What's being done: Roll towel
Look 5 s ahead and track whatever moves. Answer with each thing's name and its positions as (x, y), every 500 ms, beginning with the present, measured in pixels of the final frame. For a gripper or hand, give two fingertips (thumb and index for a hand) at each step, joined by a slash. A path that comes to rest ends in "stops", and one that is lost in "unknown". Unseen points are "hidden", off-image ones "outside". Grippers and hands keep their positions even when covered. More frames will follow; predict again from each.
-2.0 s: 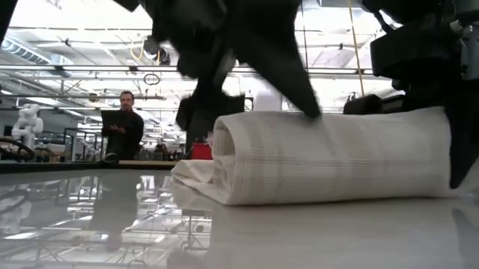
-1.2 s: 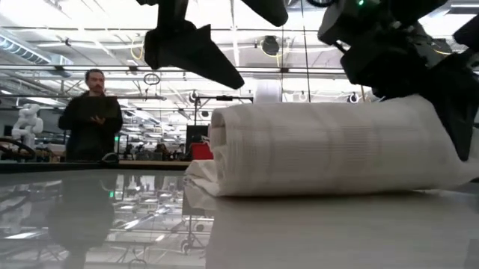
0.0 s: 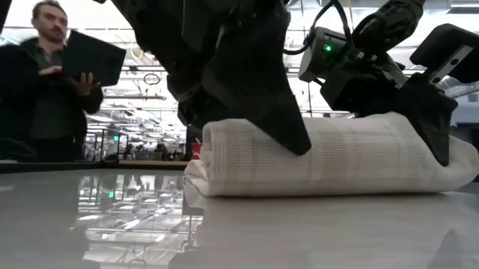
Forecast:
cream plaid towel: (334, 157) (332, 158) (341, 157) (347, 157) (344, 160) (343, 160) (342, 160) (342, 159) (344, 157) (342, 153) (336, 150)
gray laptop: (91, 60) (99, 54) (103, 52) (106, 53) (107, 55) (105, 57) (105, 57) (105, 58) (105, 59) (106, 61) (107, 63)
hand on the left: (57, 72)/(63, 68) (65, 61)/(75, 59) (69, 59)/(78, 58) (70, 59)/(79, 59) (71, 61)/(80, 61) (72, 63)/(81, 64) (71, 63)/(81, 64) (71, 64)/(80, 65) (71, 65)/(81, 66) (73, 66)/(83, 68) (75, 67)/(85, 69)
hand on the right: (100, 83)/(91, 73) (107, 75)/(103, 65) (114, 73)/(110, 64) (115, 74)/(112, 65) (115, 77)/(112, 68) (114, 78)/(111, 69) (113, 79)/(110, 70) (113, 80)/(110, 71) (112, 81)/(110, 72) (113, 82)/(110, 74) (114, 84)/(112, 76)
robot's left gripper: (265, 151)/(305, 136) (265, 170)/(284, 162) (278, 167)/(287, 158) (289, 158)/(298, 144) (271, 172)/(280, 157) (262, 178)/(272, 165) (263, 179)/(273, 166) (211, 154)/(233, 126) (222, 60)/outside (252, 53)/(264, 1) (256, 114)/(272, 85)
robot's right gripper: (436, 167)/(425, 175) (433, 170)/(419, 181) (447, 97)/(389, 123) (457, 92)/(389, 108) (449, 158)/(377, 153) (473, 173)/(389, 170) (447, 187)/(395, 183) (430, 184)/(409, 183) (456, 183)/(430, 185) (448, 164)/(426, 172) (431, 142)/(413, 155)

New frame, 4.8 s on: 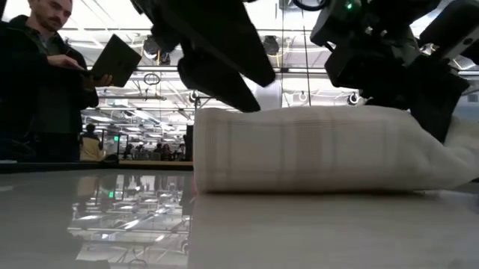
robot's left gripper: (257, 100)/(270, 66) (259, 114)/(275, 91) (259, 153)/(271, 139) (257, 152)/(263, 141) (259, 150)/(262, 139) (264, 149)/(270, 136) (272, 145)/(278, 133) (266, 153)/(272, 143) (201, 135)/(209, 101) (195, 88)/(214, 60) (187, 76)/(204, 44)
robot's right gripper: (430, 152)/(411, 162) (437, 128)/(421, 145) (428, 142)/(413, 158) (425, 128)/(394, 161) (436, 67)/(381, 103) (466, 108)/(394, 127) (427, 165)/(369, 157) (399, 160)/(374, 159) (404, 157)/(391, 159) (399, 145)/(388, 152) (397, 150)/(389, 159)

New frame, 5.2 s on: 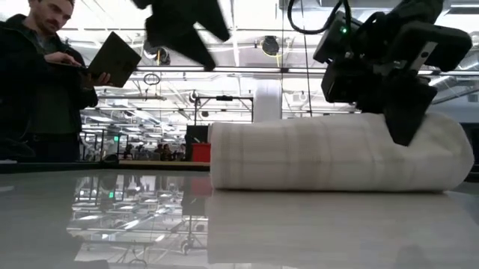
cream plaid towel: (341, 153) (320, 150) (319, 149) (317, 148) (316, 150) (312, 152) (304, 153) (302, 153) (301, 155) (301, 157) (298, 157)
gray laptop: (106, 61) (106, 61) (107, 62) (109, 62) (112, 62) (116, 66) (119, 73) (125, 78) (145, 76) (160, 72) (158, 67)
hand on the left: (71, 63)/(81, 65) (71, 63)/(81, 65) (73, 64)/(82, 66) (74, 64)/(84, 66) (78, 64)/(89, 67) (89, 60)/(99, 56) (102, 51)/(112, 36) (113, 48)/(123, 36) (127, 61)/(137, 58) (138, 65)/(149, 64) (133, 59)/(144, 59)
hand on the right: (112, 84)/(109, 74) (112, 84)/(110, 74) (114, 84)/(112, 75) (116, 84)/(113, 75) (119, 84)/(116, 75) (125, 82)/(126, 76) (132, 78)/(138, 78) (130, 84)/(140, 87) (145, 84)/(157, 85) (168, 79)/(179, 77) (165, 76)/(175, 73)
robot's left gripper: (210, 64)/(223, 34) (239, 93)/(252, 88) (258, 117)/(268, 111) (257, 140)/(259, 136) (258, 141)/(259, 135) (257, 142)/(259, 132) (249, 146)/(253, 137) (247, 144)/(252, 133) (248, 145)/(252, 134) (250, 147)/(255, 138) (249, 144)/(256, 134)
robot's right gripper: (396, 149)/(388, 158) (370, 136)/(365, 146) (367, 133)/(362, 141) (363, 133)/(359, 142) (382, 100)/(359, 128) (412, 76)/(374, 105) (388, 134)/(360, 136) (383, 132)/(350, 131) (379, 157)/(346, 150) (388, 182)/(349, 175) (378, 191)/(354, 186)

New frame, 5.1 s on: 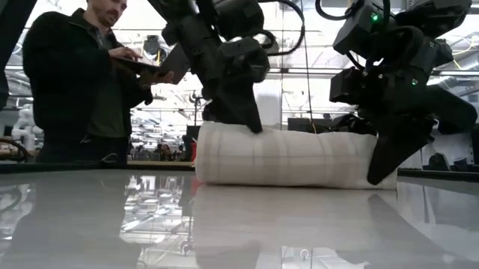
cream plaid towel: (297, 157) (298, 157) (304, 155) (308, 154) (312, 153) (315, 152) (318, 151) (320, 151) (319, 152) stops
robot's left gripper: (249, 138)/(258, 127) (229, 101)/(239, 81) (228, 85)/(238, 63) (240, 103)/(252, 92) (240, 140)/(248, 142) (246, 148)/(251, 141) (249, 147)/(254, 132) (250, 144)/(255, 126) stops
robot's right gripper: (378, 191)/(356, 187) (378, 181)/(362, 182) (375, 169)/(363, 177) (385, 165)/(374, 178) (385, 155)/(374, 170) (391, 153)/(379, 173) (425, 118)/(394, 150) (393, 74)/(375, 102) (359, 91)/(359, 92) (348, 112)/(348, 112) (353, 136)/(353, 136)

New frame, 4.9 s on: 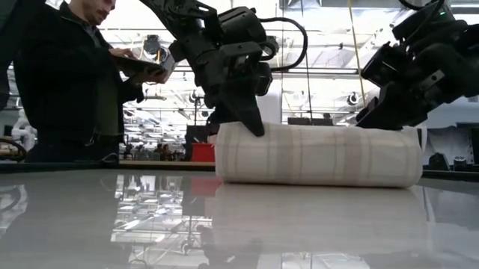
cream plaid towel: (318, 155) (317, 155) (317, 155) (313, 157) (304, 160) (301, 162) stops
robot's left gripper: (248, 146)/(257, 130) (228, 111)/(236, 89) (288, 75)/(297, 53) (280, 129)/(281, 129) (279, 134)/(280, 134) (275, 142)/(276, 141) (274, 143)/(275, 141) (276, 86)/(276, 85) (257, 58)/(257, 56) (205, 52)/(205, 51) (187, 69)/(187, 69)
robot's right gripper: (352, 133)/(352, 133) (352, 137)/(352, 137) (352, 137)/(352, 137) (352, 137)/(352, 137) (336, 99)/(336, 99) (329, 137)/(329, 137) (326, 144)/(326, 144) (327, 96)/(327, 96) (349, 62)/(349, 62) (372, 38)/(372, 38) (381, 41)/(381, 41)

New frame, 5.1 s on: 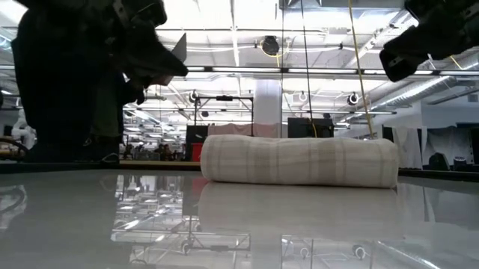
robot's left gripper: (186, 66)/(186, 66) (156, 75)/(156, 75) (137, 67)/(137, 67) (126, 70)/(126, 70) (116, 66)/(116, 66) (114, 52)/(114, 52) stops
robot's right gripper: (384, 44)/(384, 44) (388, 81)/(388, 81) (385, 76)/(384, 76) (385, 70)/(385, 70) (388, 67)/(388, 67) (389, 60)/(389, 60) stops

